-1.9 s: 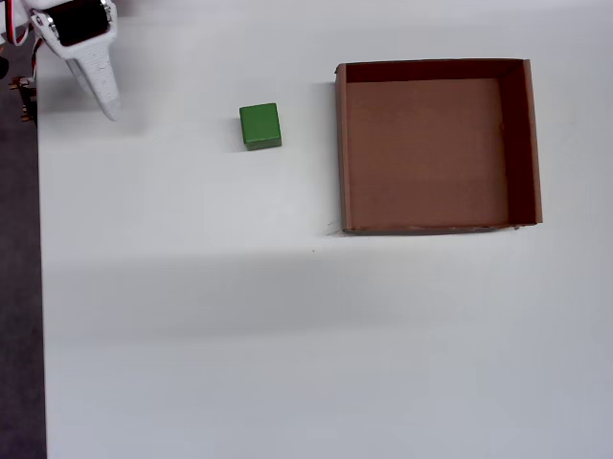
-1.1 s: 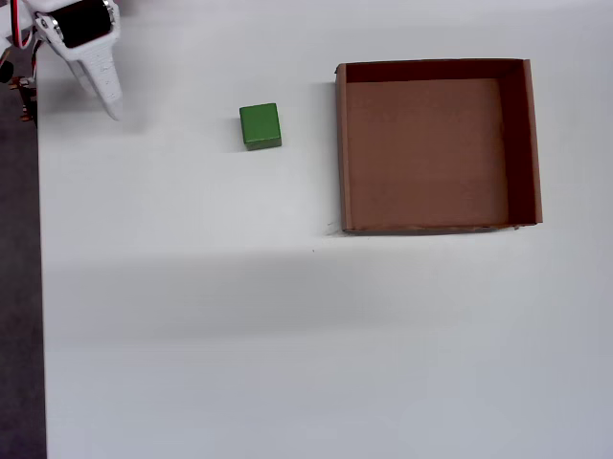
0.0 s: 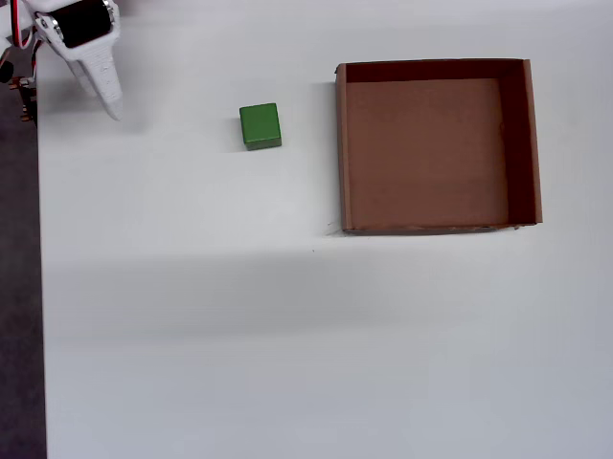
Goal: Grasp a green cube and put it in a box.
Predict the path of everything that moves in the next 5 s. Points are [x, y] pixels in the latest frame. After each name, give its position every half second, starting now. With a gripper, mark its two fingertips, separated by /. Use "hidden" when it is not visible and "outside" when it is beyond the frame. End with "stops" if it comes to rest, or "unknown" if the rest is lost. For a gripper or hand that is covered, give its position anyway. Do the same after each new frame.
gripper: [100, 93]/[105, 105] [100, 93]/[105, 105] [101, 92]/[107, 104] [109, 109]/[121, 119] [155, 149]/[182, 160] [194, 129]/[231, 138] [206, 124]/[246, 133] [221, 125]/[261, 134] [229, 119]/[268, 127] [232, 118]/[265, 125] [233, 118]/[253, 122]

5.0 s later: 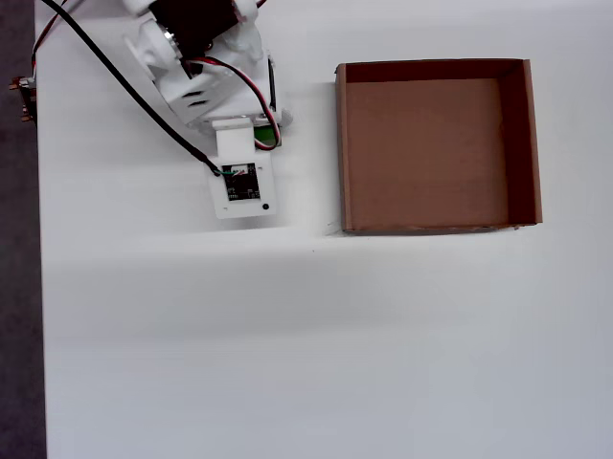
green cube: [261, 126] [259, 126] [255, 125] [255, 125] [256, 128] [257, 129] [258, 124] [292, 115] [334, 104] [377, 93] [389, 97]
gripper: [233, 118]/[253, 122] [233, 116]/[247, 119] [225, 103]/[239, 106] [226, 107]/[244, 111] [234, 122]/[254, 126] [234, 123]/[246, 126] [234, 121]/[246, 123] [265, 115]/[277, 116] [316, 108]/[330, 107] [356, 94]/[369, 91] [369, 99]/[382, 97]

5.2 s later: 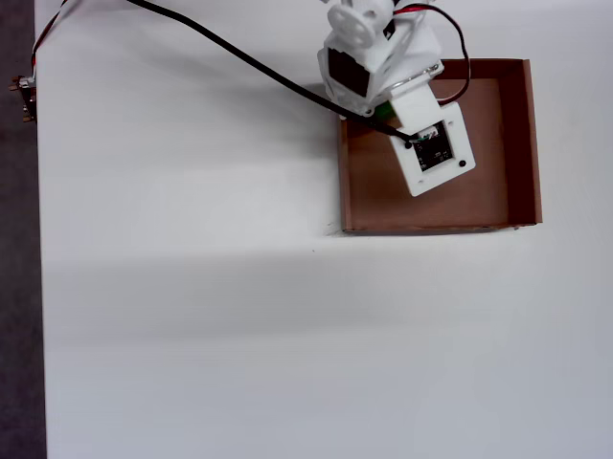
gripper: [367, 100]/[380, 98] [361, 106]/[373, 104] [363, 113]/[381, 110] [353, 127]/[374, 125] [194, 117]/[214, 124] [102, 70]/[115, 83] [101, 63]/[111, 76] [95, 68]/[104, 80] stops

